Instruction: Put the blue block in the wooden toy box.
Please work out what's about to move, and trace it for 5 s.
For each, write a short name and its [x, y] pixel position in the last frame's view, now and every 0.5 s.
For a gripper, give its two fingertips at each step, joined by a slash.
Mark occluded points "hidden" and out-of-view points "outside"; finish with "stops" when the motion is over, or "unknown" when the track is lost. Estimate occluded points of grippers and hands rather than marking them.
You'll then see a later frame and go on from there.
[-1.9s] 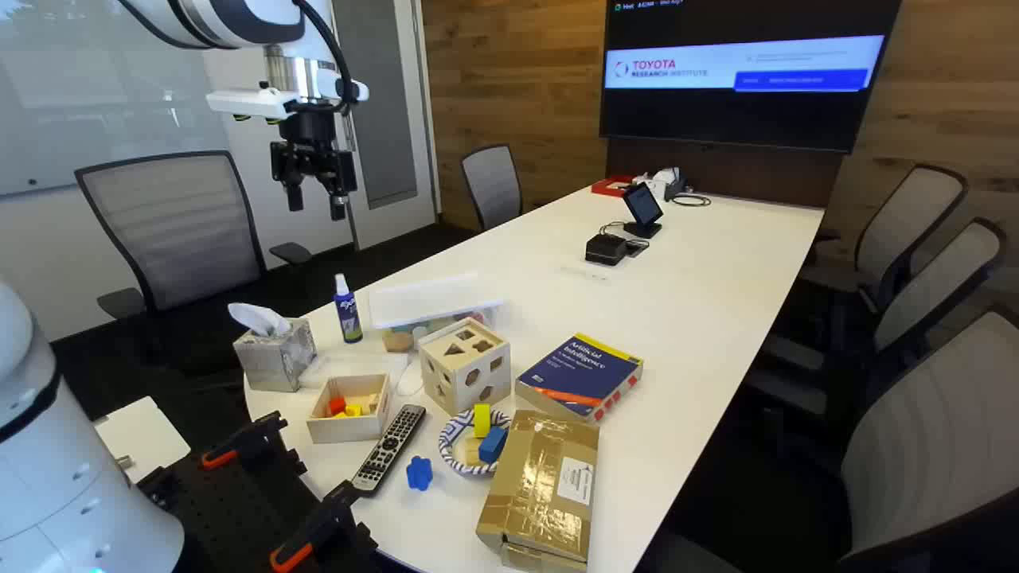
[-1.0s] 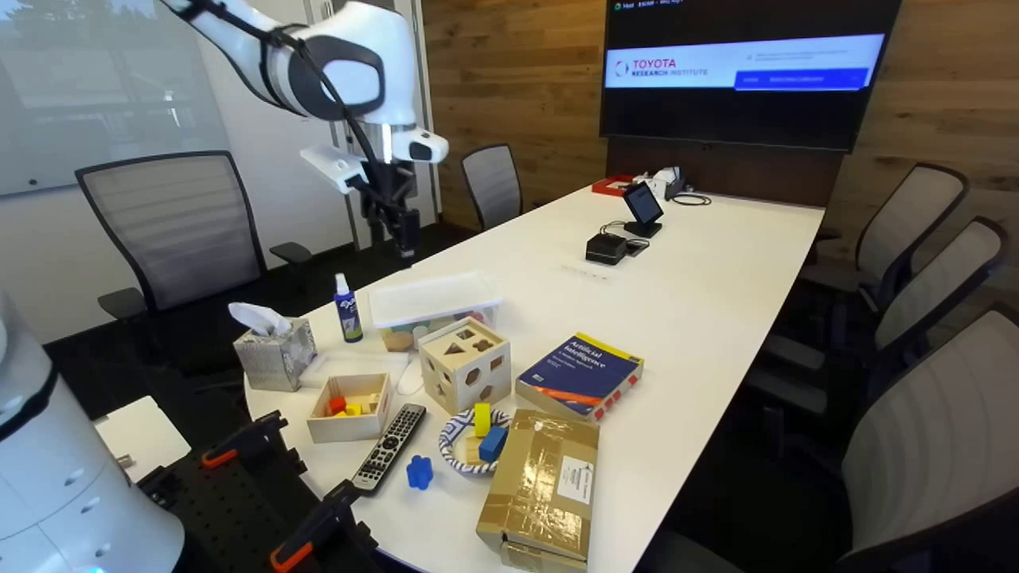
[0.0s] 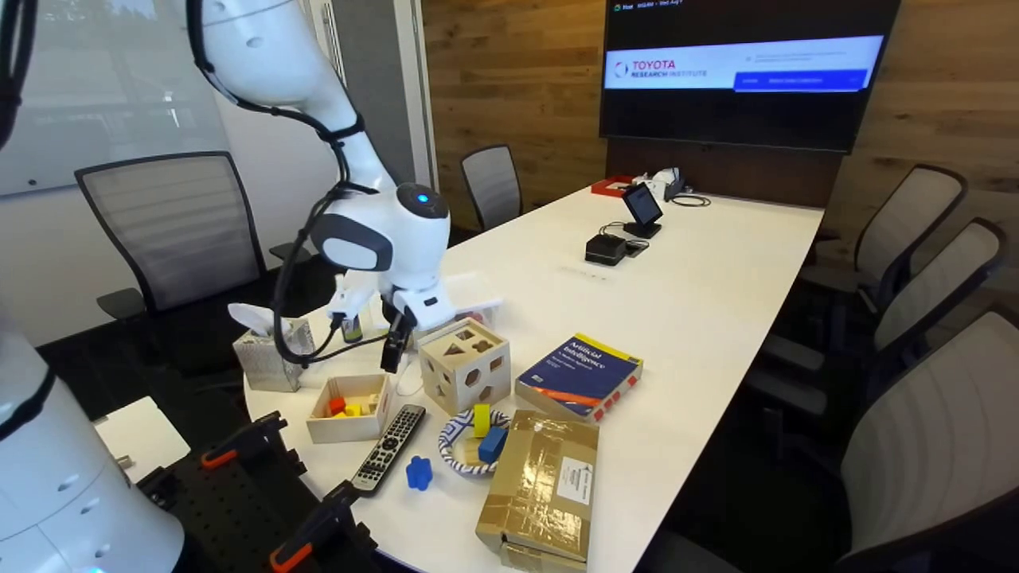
blue flower-shaped block: [419, 473] [419, 473] [419, 473] [419, 473] [419, 473] [419, 473] [419, 473] [419, 473] [425, 460] [432, 445] [439, 430]
gripper: [394, 370]/[405, 334] [376, 398]/[399, 362] [378, 438]/[406, 400] [397, 463]/[421, 424] [399, 460]/[420, 423] [398, 472]/[420, 435] [404, 483]/[427, 444] [410, 490]/[432, 451] [418, 484]/[428, 466] [420, 477]/[429, 460] [444, 437]/[446, 421]

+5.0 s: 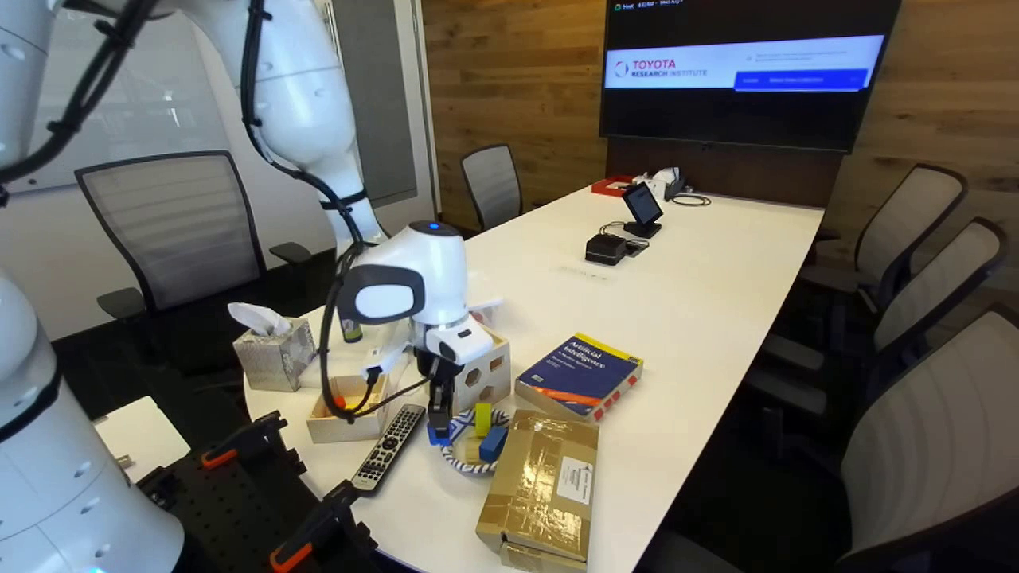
blue flower-shaped block: [439, 430] [470, 369] [500, 309] [487, 319] [473, 330] [470, 334] [476, 336] stops
gripper: [444, 437]/[446, 421] [508, 352]/[498, 343] [511, 308]/[497, 301] [493, 325]/[479, 320] [482, 334]/[468, 328] [480, 333]/[467, 327] [487, 334]/[474, 329] stops

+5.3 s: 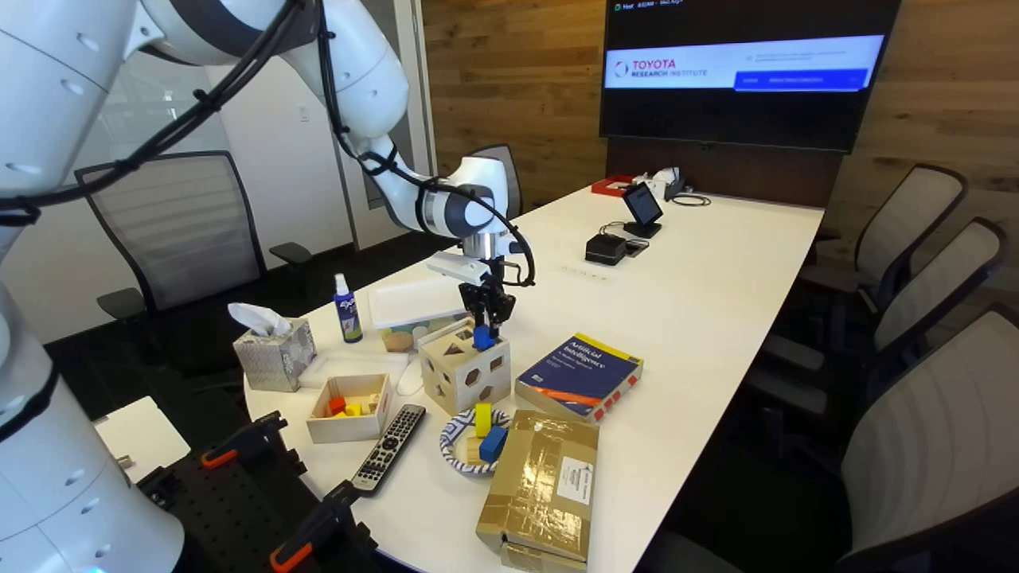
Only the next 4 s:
gripper: [494, 336]/[481, 331] [494, 336]/[481, 331] [494, 336]/[481, 331] [494, 336]/[481, 331] [493, 336]/[480, 331] [484, 351]/[471, 345] [486, 352]/[467, 343] [487, 353]/[459, 338] [490, 336]/[462, 321]

